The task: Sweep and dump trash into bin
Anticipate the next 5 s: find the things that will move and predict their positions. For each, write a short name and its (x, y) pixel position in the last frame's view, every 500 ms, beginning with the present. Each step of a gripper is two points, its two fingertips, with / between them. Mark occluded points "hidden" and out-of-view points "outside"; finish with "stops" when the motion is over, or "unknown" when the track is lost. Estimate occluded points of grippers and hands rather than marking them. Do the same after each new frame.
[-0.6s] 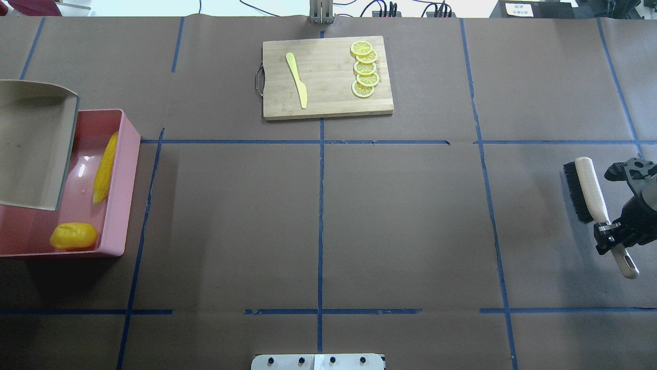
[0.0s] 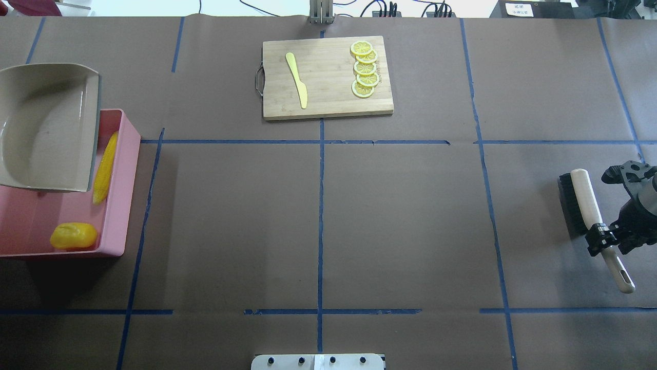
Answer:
beige dustpan: (31, 127) (73, 137) (116, 148) (177, 172) (211, 187) (234, 212) (246, 217) stops
robot's left gripper: outside outside (49, 152)/(45, 166) (115, 175)/(112, 189) (163, 187)/(162, 200) (182, 211)/(180, 224) (195, 217)/(193, 229) (201, 214)/(199, 227) (200, 200)/(196, 232) (198, 195)/(194, 233) (178, 205)/(173, 247)
robot's right gripper: (589, 255)/(616, 253) (583, 248)/(623, 245) (601, 212)/(643, 211) (638, 180)/outside outside outside stops

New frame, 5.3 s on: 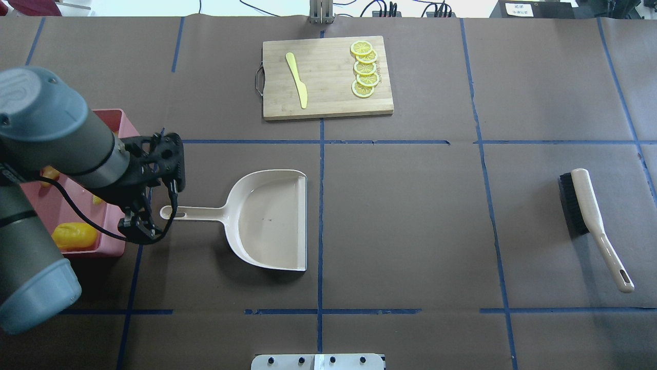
robot's left gripper: (155, 186)/(157, 230) (120, 166)/(132, 201) (42, 119)/(68, 144) outside outside outside outside outside outside outside outside
robot's right gripper: outside outside (655, 156)/outside (653, 153)/outside (654, 157)/outside outside outside outside outside outside outside

